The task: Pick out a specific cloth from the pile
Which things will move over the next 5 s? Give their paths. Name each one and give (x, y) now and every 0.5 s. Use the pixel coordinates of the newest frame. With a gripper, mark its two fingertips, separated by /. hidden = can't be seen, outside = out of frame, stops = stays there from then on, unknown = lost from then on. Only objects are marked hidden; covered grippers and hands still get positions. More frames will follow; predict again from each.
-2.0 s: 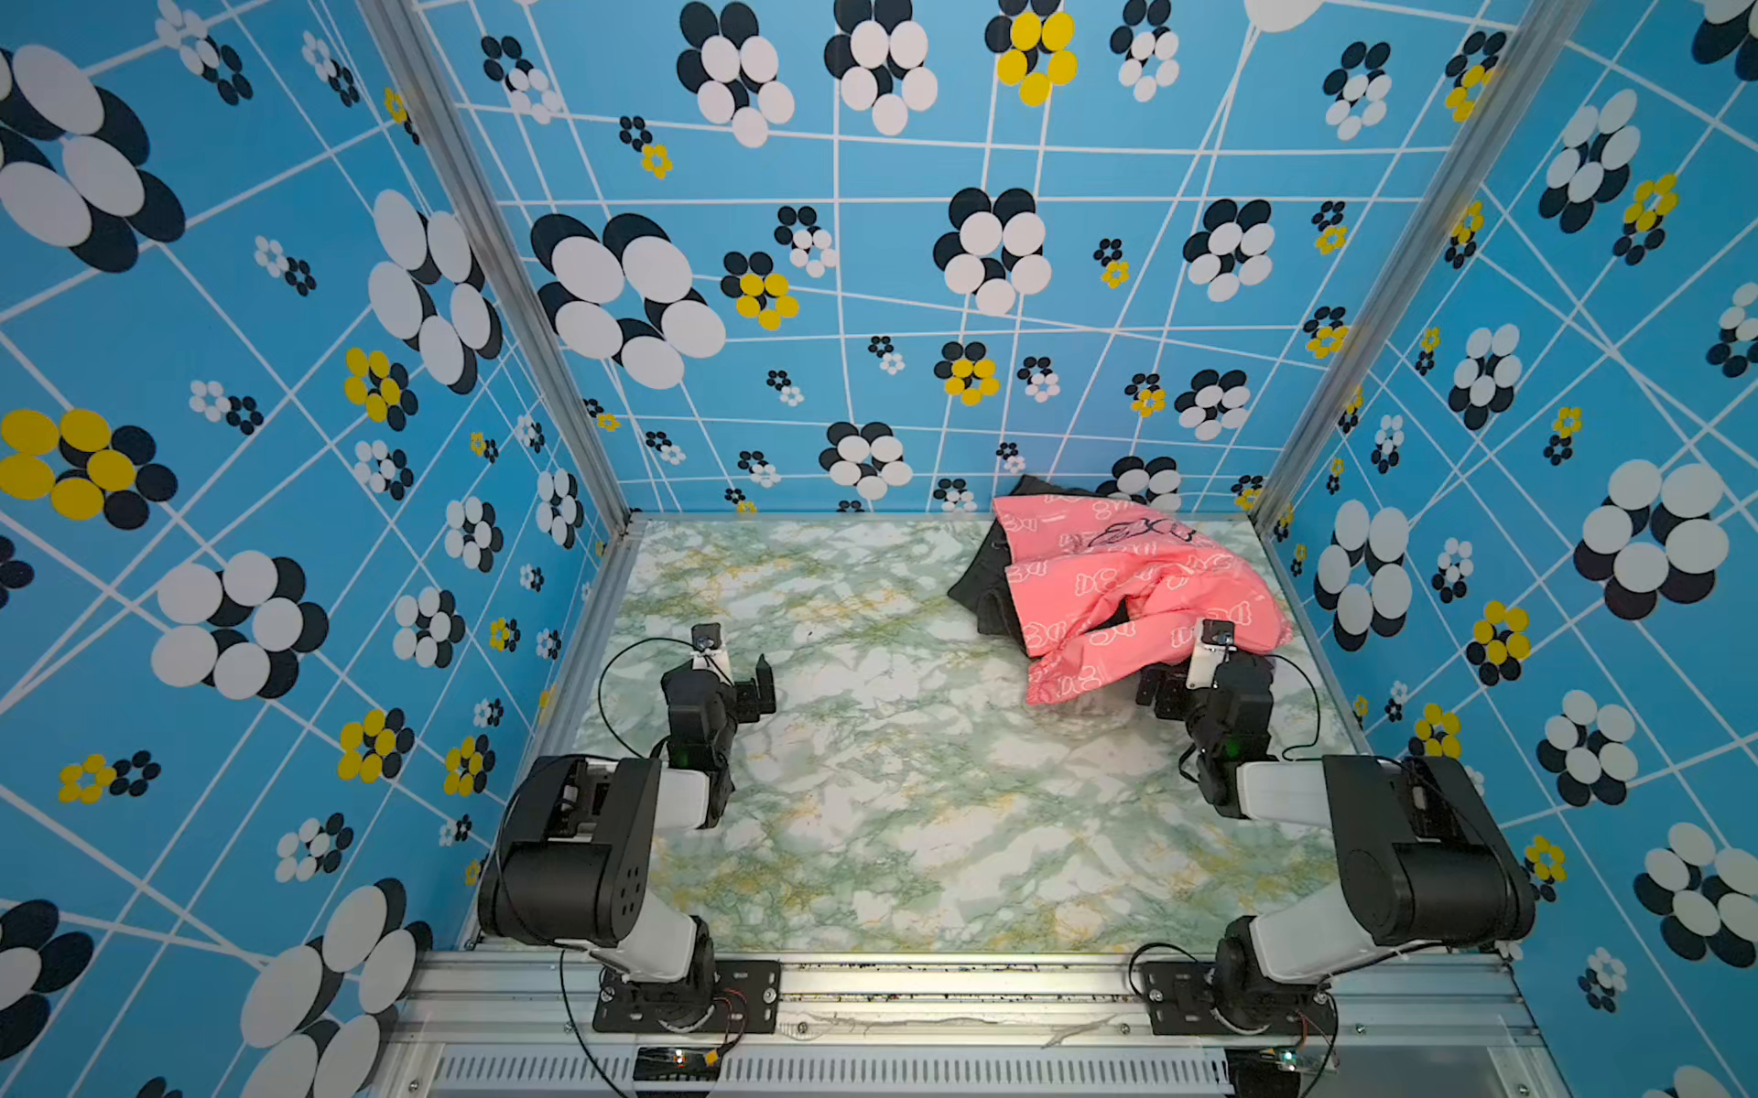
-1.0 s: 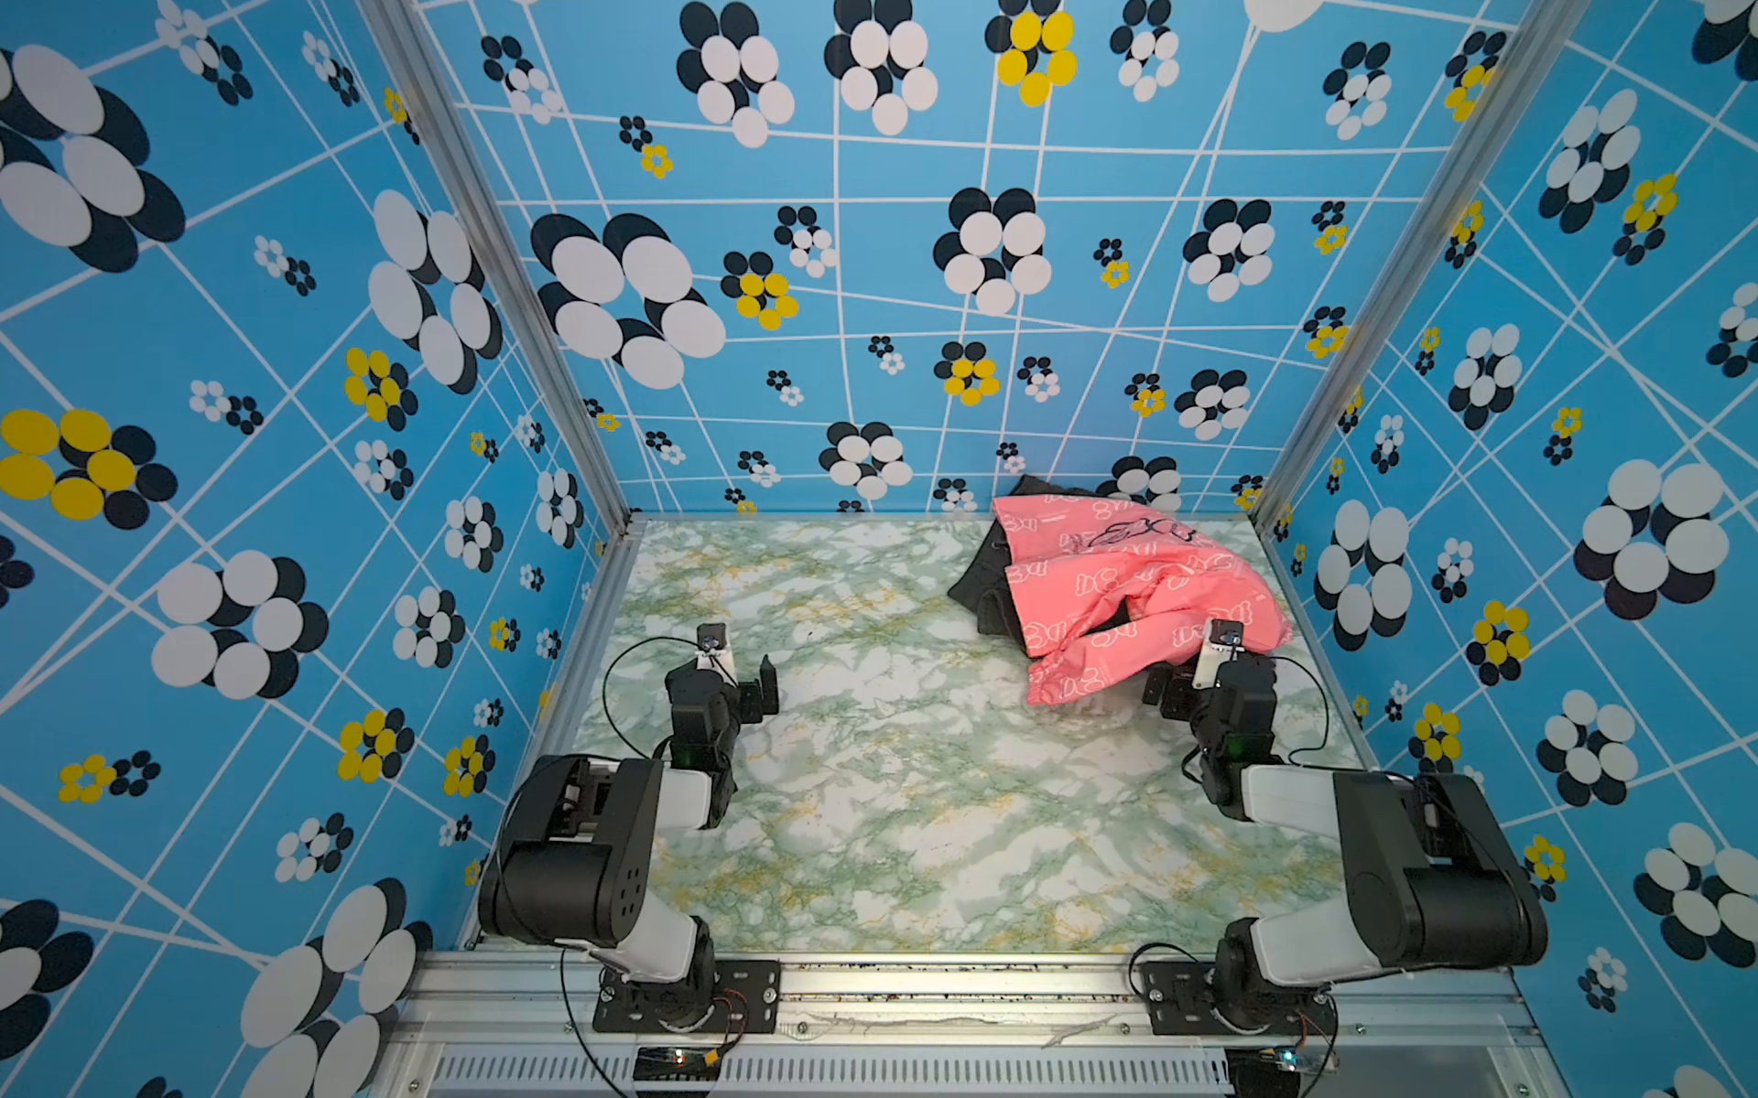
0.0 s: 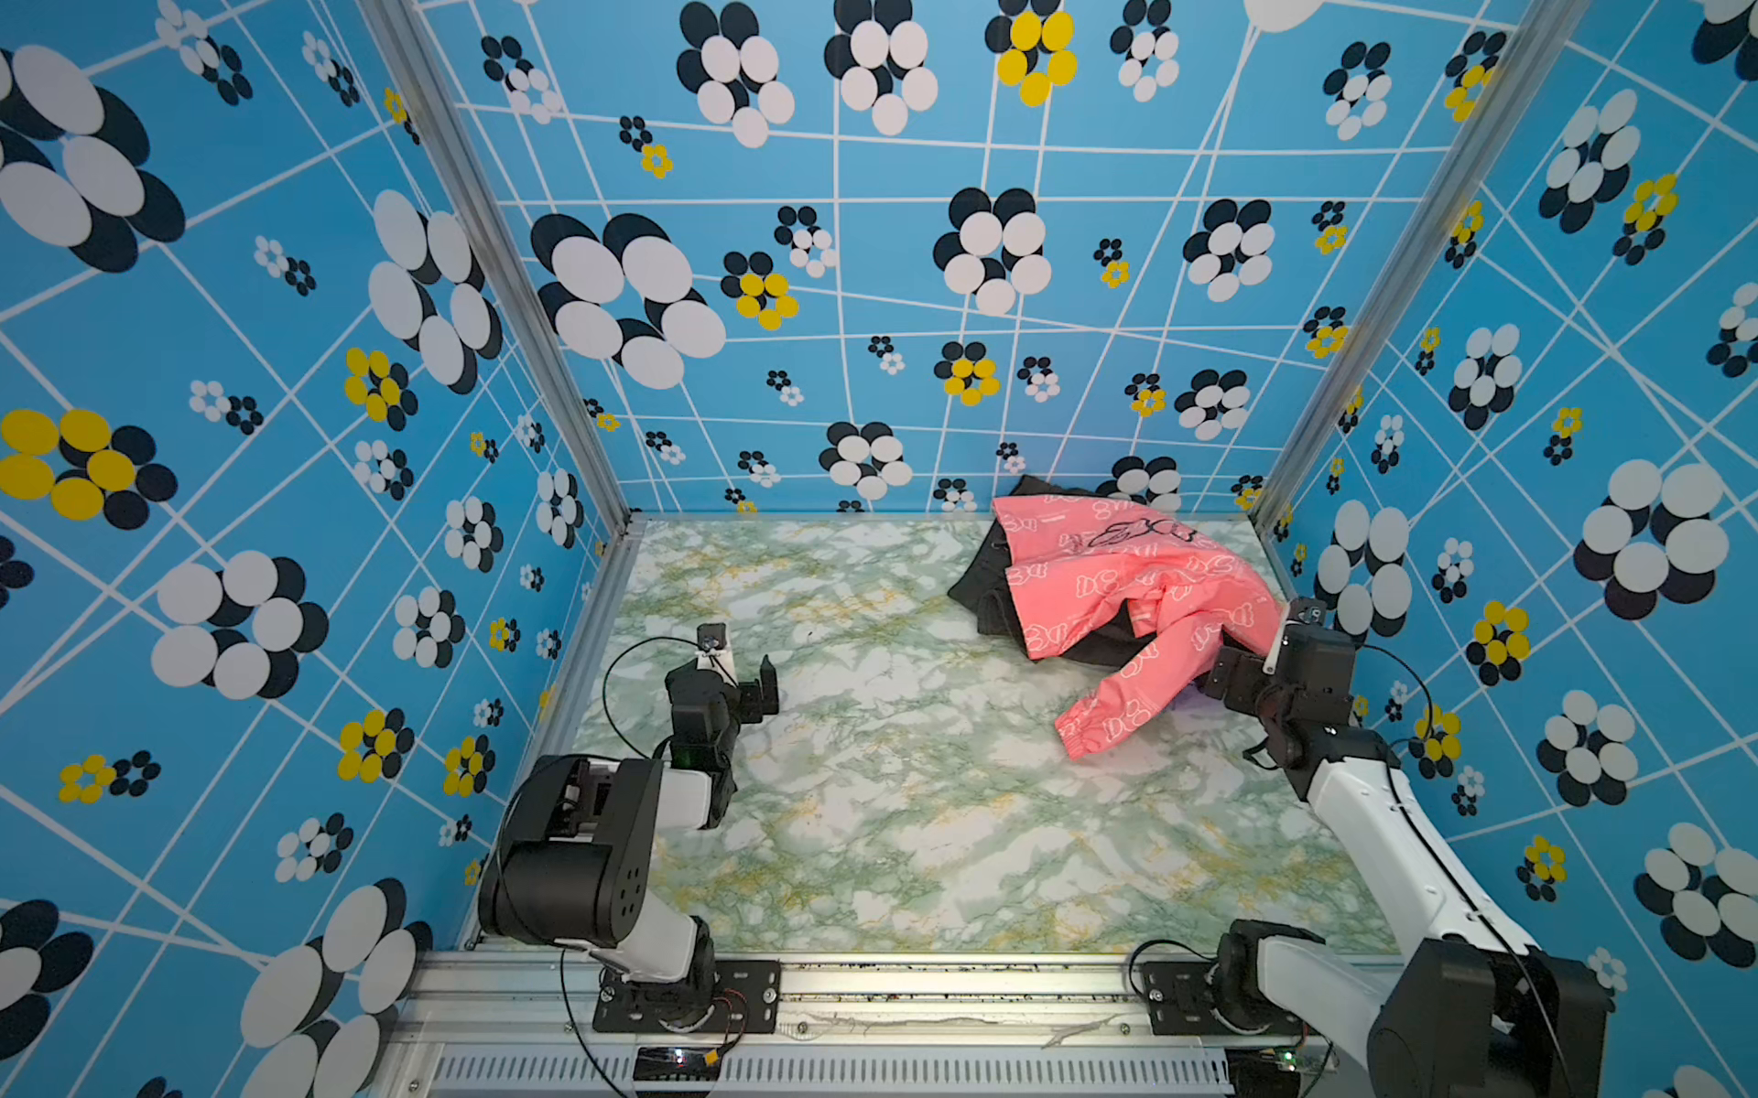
pink printed cloth: (1132, 598) (1132, 598) (1132, 598) (1132, 598) (1132, 598) (1132, 598) (1128, 598) (1124, 595) (1116, 589) (1103, 584) (1091, 589)
robot's left gripper: (699, 658)/(764, 657) (699, 658)/(764, 657) (699, 659)/(764, 658) (697, 659)/(762, 658) (713, 598)/(783, 600) (734, 609)/(805, 608) (716, 627)/(787, 618) (719, 631)/(787, 620) (734, 625)/(798, 615) (740, 613)/(804, 604) (748, 596)/(810, 586)
robot's right gripper: (1225, 660)/(1302, 681) (1237, 651)/(1303, 688) (1284, 651)/(1312, 706) (1279, 677)/(1284, 723) (1240, 692)/(1242, 723) (1223, 676)/(1225, 699) (1212, 697)/(1213, 699) (1225, 667)/(1225, 668) (1228, 648)/(1228, 649) (1198, 649)/(1198, 650) (1224, 584)/(1225, 585)

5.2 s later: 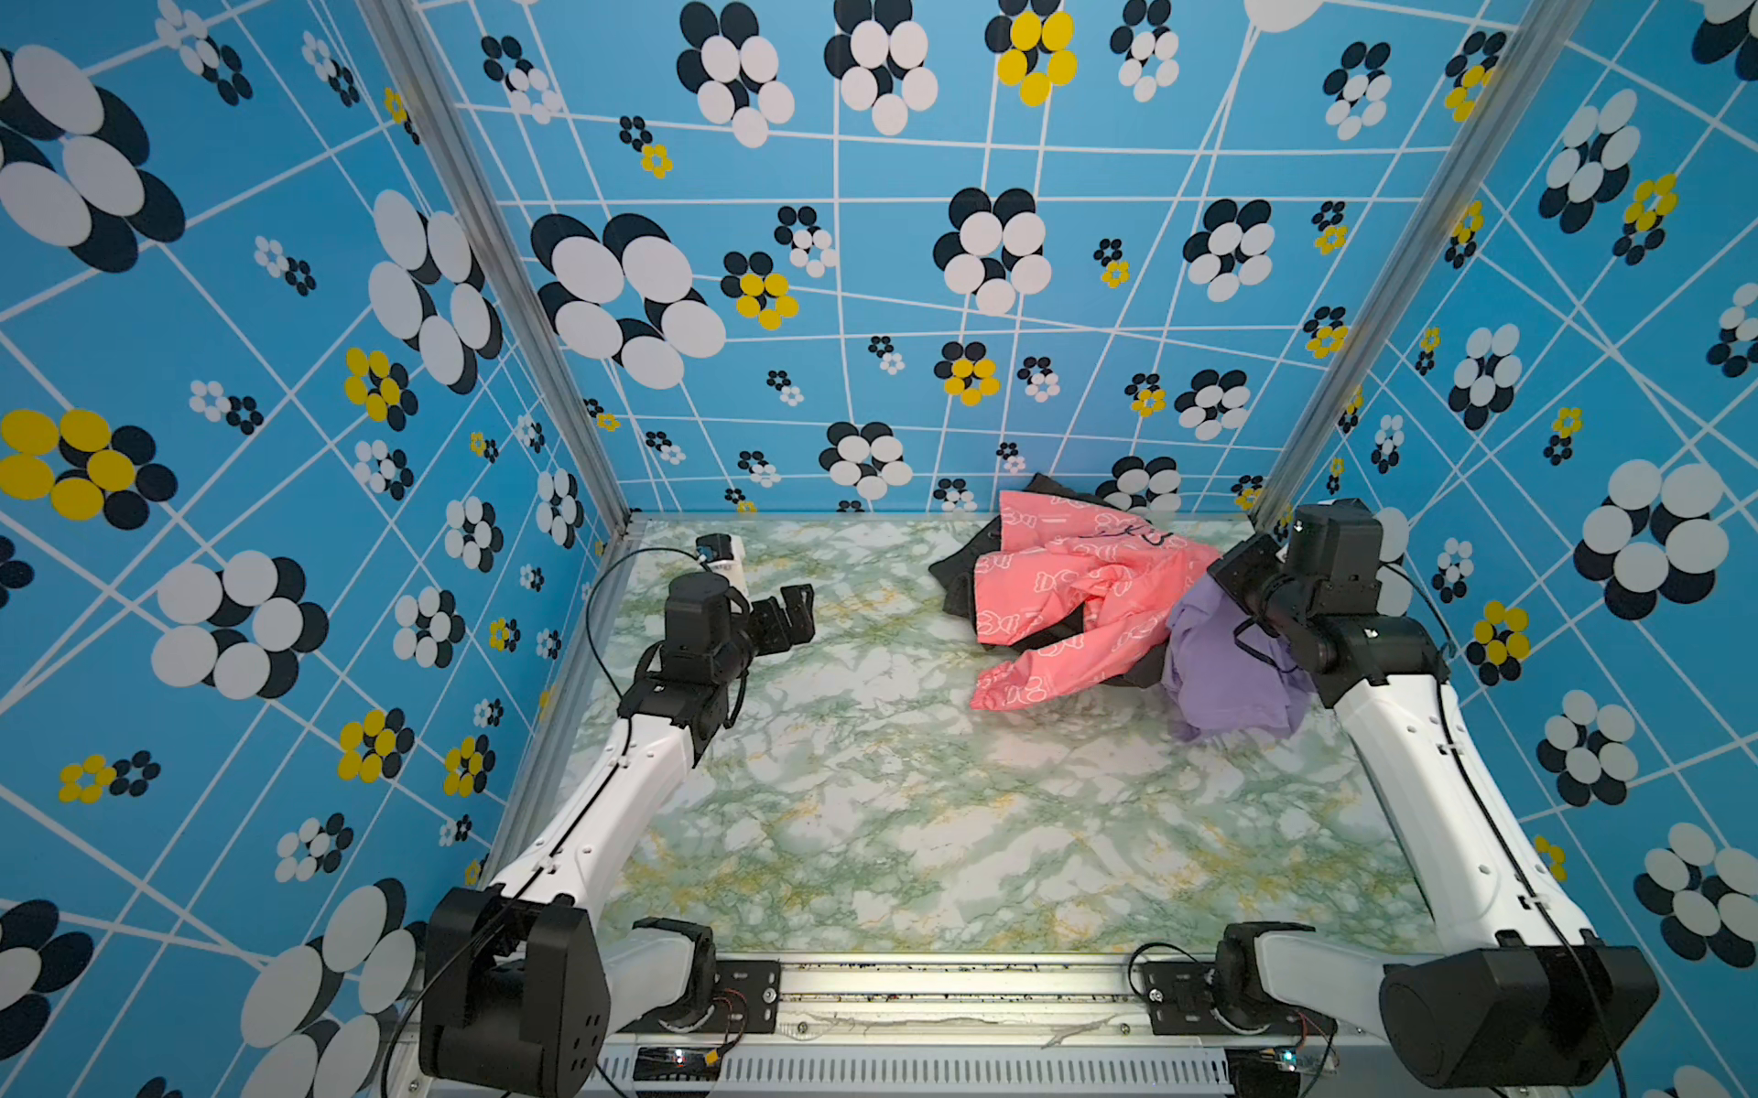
purple cloth: (1233, 653) (1214, 659) (1176, 645) (1131, 595) (1089, 547) (1017, 553) (882, 554) (852, 601) (859, 627) (853, 625) (807, 567)
robot's left gripper: (748, 596)/(809, 586) (757, 597)/(818, 589) (765, 598)/(826, 592) (772, 595)/(834, 590) (788, 580)/(851, 580) (777, 572)/(843, 568) (745, 568)/(812, 557) (715, 558)/(782, 542) (775, 578)/(829, 561) (842, 609)/(870, 600) (828, 566)/(829, 566)
robot's right gripper: (1230, 557)/(1231, 559) (1185, 557)/(1186, 557) (1108, 565)/(1109, 565) (1113, 490)/(1115, 490) (1131, 413)/(1132, 413) (1018, 491)/(1019, 491) (908, 443)/(909, 443) (843, 541)/(889, 531) (904, 509)/(967, 487) (985, 510)/(1055, 488) (1028, 527)/(1102, 509)

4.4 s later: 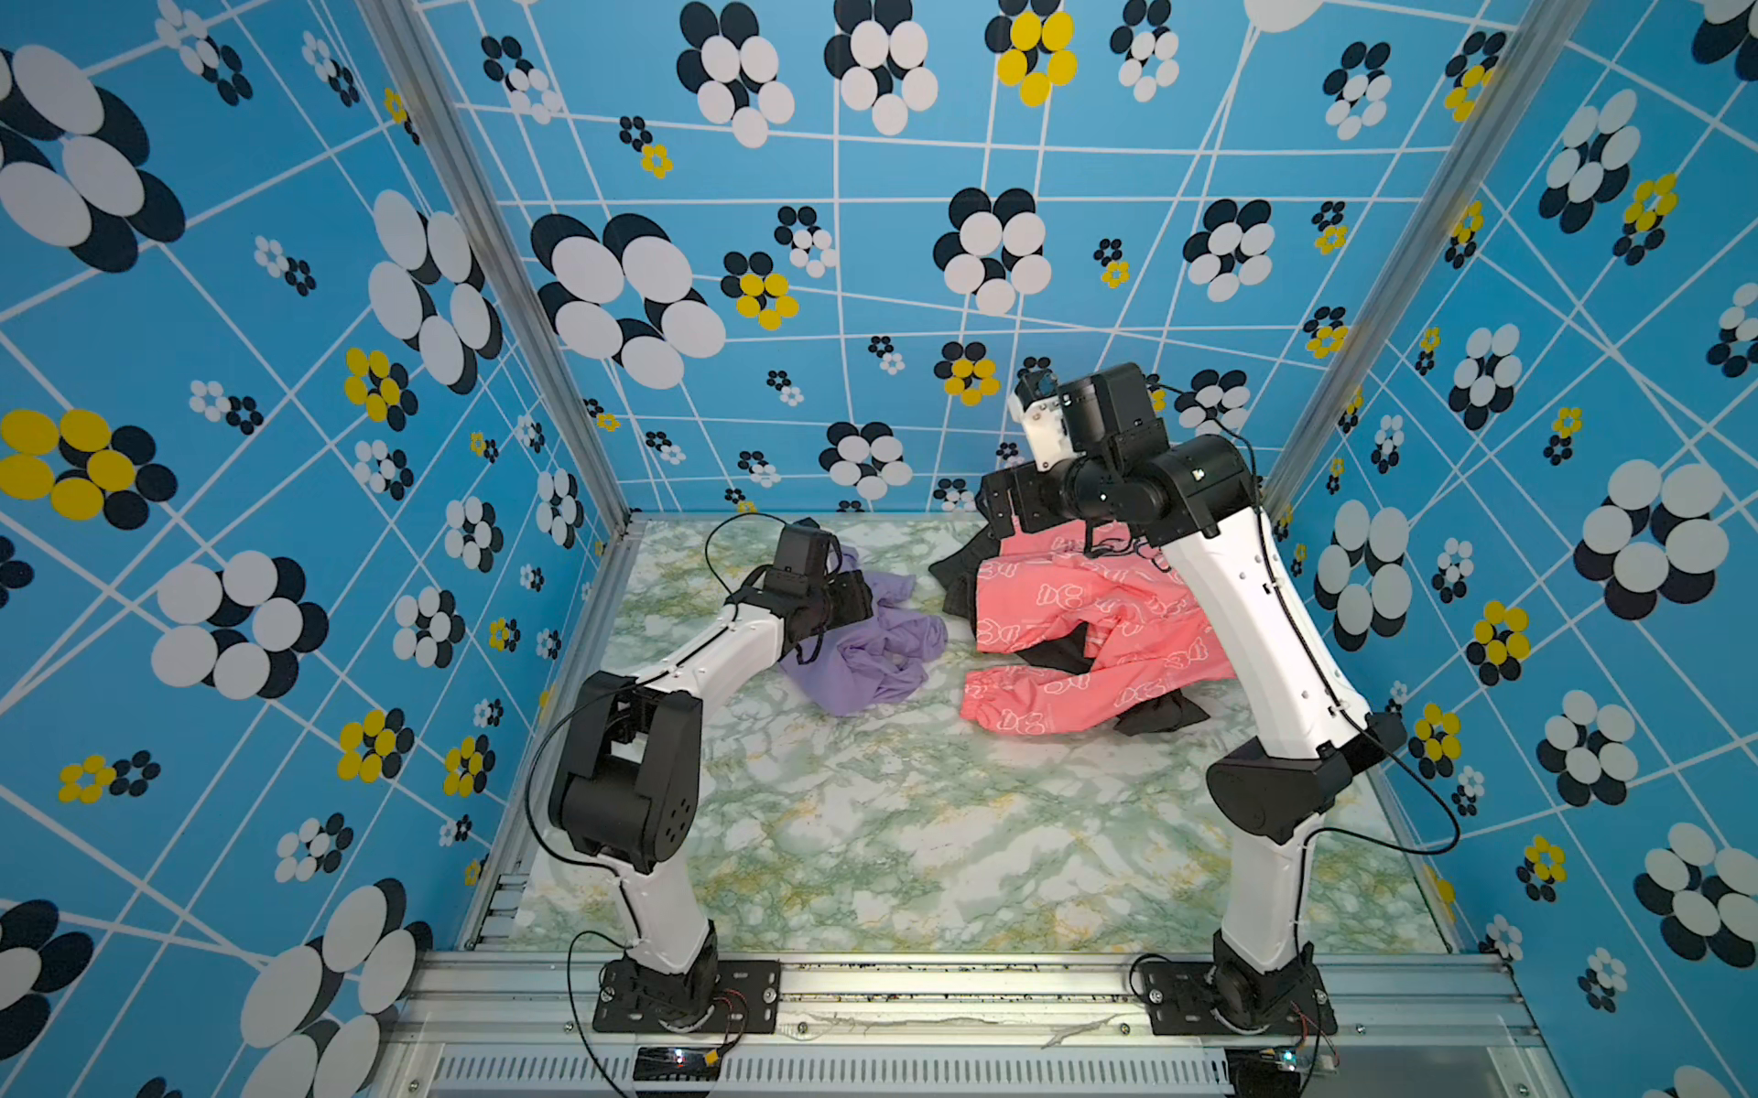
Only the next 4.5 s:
purple cloth: (862, 637) (817, 579) (778, 542) (766, 589) stops
robot's left gripper: (834, 600)/(869, 590) (845, 595)/(845, 594) (751, 402)/(752, 402) (715, 561)/(748, 547) (643, 560)/(712, 539) (657, 622)/(725, 609) (671, 628)/(736, 619) (674, 627)/(740, 621) (671, 657)/(738, 649) (685, 653)/(750, 648)
robot's right gripper: (980, 502)/(1050, 480) (1018, 526)/(1090, 505) (1059, 517)/(1137, 508) (1059, 520)/(1136, 513) (1062, 534)/(1137, 529) (1151, 606)/(1225, 618) (1167, 647)/(1235, 661) (1147, 657)/(1213, 665) stops

